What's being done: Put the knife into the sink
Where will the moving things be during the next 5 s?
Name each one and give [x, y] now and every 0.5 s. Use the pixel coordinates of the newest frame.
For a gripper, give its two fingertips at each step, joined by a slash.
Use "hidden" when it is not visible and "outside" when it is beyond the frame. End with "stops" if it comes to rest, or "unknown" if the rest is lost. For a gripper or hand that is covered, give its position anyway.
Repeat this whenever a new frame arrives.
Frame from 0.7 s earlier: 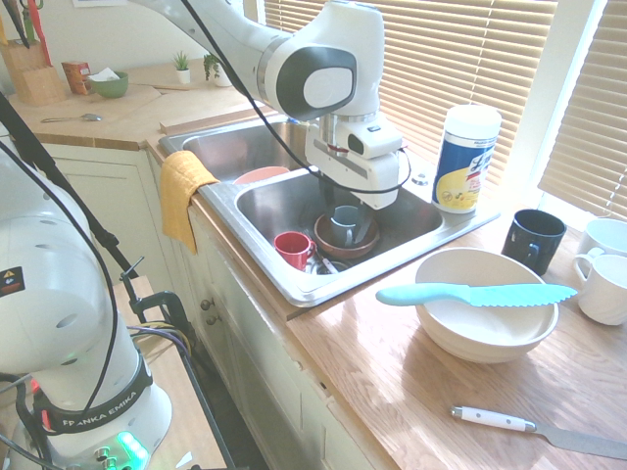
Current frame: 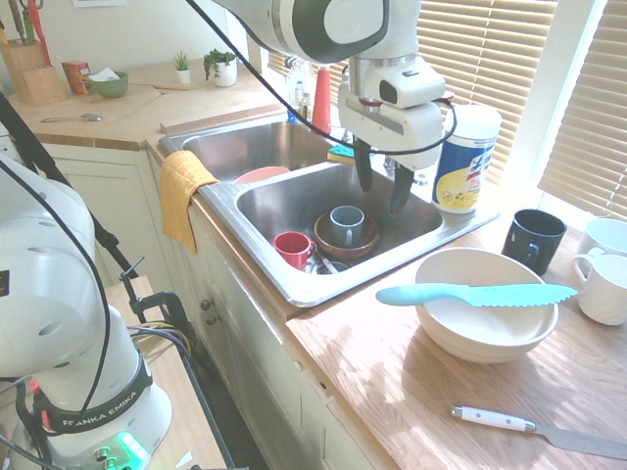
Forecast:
light blue plastic knife: [476, 295] [476, 295] [476, 295] [476, 295] [476, 294] [476, 292] [472, 283] [442, 223] [405, 164] [352, 145] [342, 173]
gripper: [400, 209]/[371, 186] [443, 257]/[416, 224] [439, 301]/[416, 262] [460, 316]/[435, 276] [465, 316]/[442, 282] [458, 305]/[446, 289] [454, 300]/[449, 292] [449, 247]/[442, 240] [403, 174]/[397, 170] [350, 151]/[344, 149] [342, 182]/[337, 179]

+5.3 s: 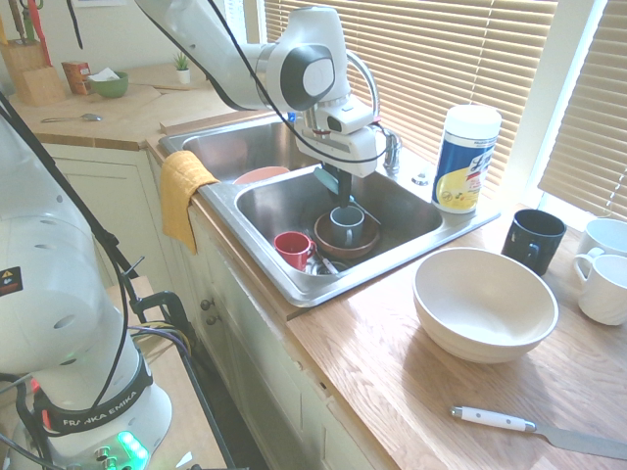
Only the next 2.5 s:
light blue plastic knife: [346, 196] [350, 214] [353, 233] [350, 252] [346, 267] [346, 267]
gripper: [345, 205]/[341, 202] [351, 230]/[346, 228] [357, 241]/[353, 238] [351, 260]/[347, 257] [347, 274]/[343, 271] [350, 273]/[345, 270]

